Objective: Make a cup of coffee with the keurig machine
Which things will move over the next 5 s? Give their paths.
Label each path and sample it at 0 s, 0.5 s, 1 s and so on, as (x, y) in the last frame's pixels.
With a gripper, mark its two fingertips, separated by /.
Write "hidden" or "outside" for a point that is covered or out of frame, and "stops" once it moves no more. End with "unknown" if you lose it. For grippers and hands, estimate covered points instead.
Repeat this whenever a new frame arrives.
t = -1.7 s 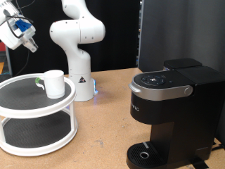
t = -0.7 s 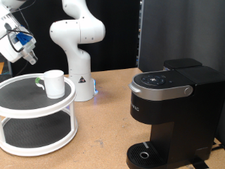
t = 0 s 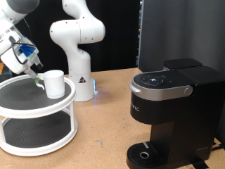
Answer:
white mug with green-taped handle: (53, 84) (53, 84) (53, 84) (53, 84) (51, 74) (52, 66) (62, 68) (73, 70) (81, 74) (89, 79) (94, 87)
white robot gripper: (36, 77)/(41, 68) (37, 82)/(44, 72) (38, 84)/(46, 74) (40, 82)/(43, 79) (38, 72)/(41, 68) (39, 64)/(41, 60) (50, 65)/(52, 62) (60, 67)/(63, 64) (68, 70)/(70, 67) (76, 74)/(79, 71) (81, 82)/(83, 79)

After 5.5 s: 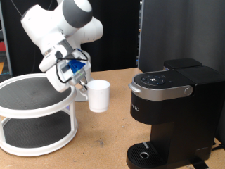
white mug with green-taped handle: (97, 96) (104, 108) (111, 119) (119, 124) (126, 129) (133, 134) (141, 138) (143, 140) (143, 142) stops
white robot gripper: (84, 91)/(87, 88) (91, 104)/(94, 100) (99, 115)/(102, 111) (106, 120)/(109, 116) (113, 125)/(116, 122) (121, 130)/(124, 126) (129, 134)/(132, 130) (131, 135)/(134, 131) (131, 136)/(135, 130) (123, 134)/(128, 124) (113, 130)/(119, 116)

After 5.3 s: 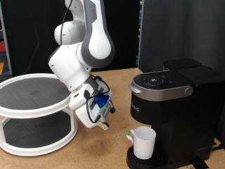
white robot gripper: (107, 128)/(114, 112) (108, 119)/(114, 102) (109, 110)/(115, 93) (117, 91)/(122, 75) (122, 76)/(125, 60) (128, 62)/(129, 49) (131, 54)/(131, 42) (142, 48)/(134, 39) (145, 48)/(135, 40) (161, 43)/(149, 37) (165, 46)/(151, 39)

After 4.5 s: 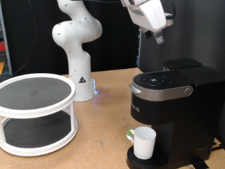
white robot gripper: (161, 43)/(149, 37) (165, 46)/(151, 39) (168, 47)/(153, 40) (172, 46)/(156, 39) (170, 56)/(154, 47) (164, 67)/(153, 60) (158, 75)/(153, 72) (155, 79)/(152, 78) (155, 81)/(152, 79) stops

